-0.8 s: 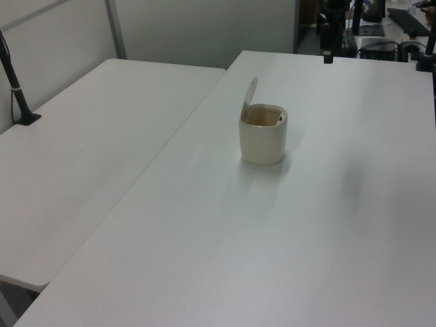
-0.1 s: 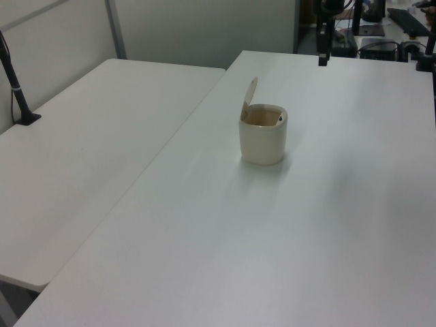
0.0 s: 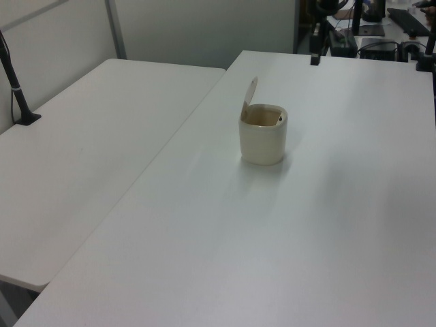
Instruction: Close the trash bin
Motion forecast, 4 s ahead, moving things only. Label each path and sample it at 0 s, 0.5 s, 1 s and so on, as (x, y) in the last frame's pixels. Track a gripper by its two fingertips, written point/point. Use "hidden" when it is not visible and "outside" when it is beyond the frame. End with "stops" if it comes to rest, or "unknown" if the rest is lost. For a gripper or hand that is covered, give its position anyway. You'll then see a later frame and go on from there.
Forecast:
cream trash bin lid: (249, 98) (249, 98) (249, 98) (255, 104) (262, 113) stops
gripper: (315, 63)/(314, 66) (265, 59)/(265, 59) (236, 78)/(236, 78) (258, 96)/(258, 96) (272, 114)/(272, 114) (273, 117)/(272, 117) (273, 111)/(273, 111) (324, 66)/(321, 75) (336, 53)/(327, 68)

